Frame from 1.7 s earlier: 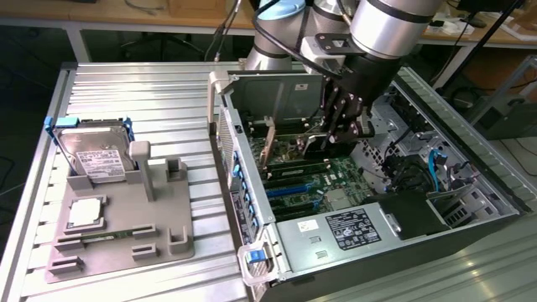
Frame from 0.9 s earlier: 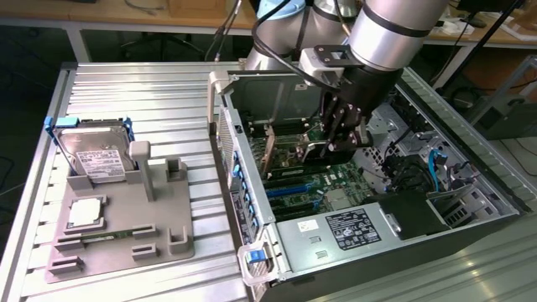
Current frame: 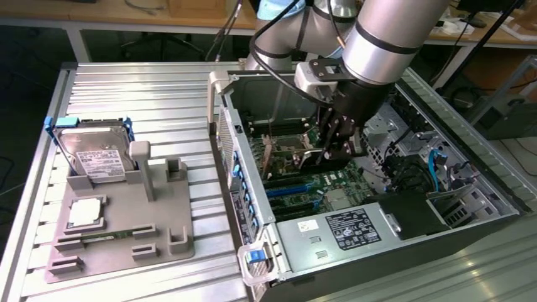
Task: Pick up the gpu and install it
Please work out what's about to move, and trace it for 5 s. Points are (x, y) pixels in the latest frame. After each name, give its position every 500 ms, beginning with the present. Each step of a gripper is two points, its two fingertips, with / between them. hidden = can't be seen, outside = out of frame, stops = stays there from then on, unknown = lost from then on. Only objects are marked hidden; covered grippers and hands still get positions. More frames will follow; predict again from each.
graphics card: (306, 160) (304, 164) (302, 167) (299, 170) (297, 173) (295, 176) (294, 178) stops
gripper: (319, 152)/(322, 160) (317, 156)/(320, 164) (315, 159)/(319, 167) (312, 163)/(316, 171) (310, 165)/(313, 173) (307, 167)/(310, 175) (304, 170)/(307, 177) stops

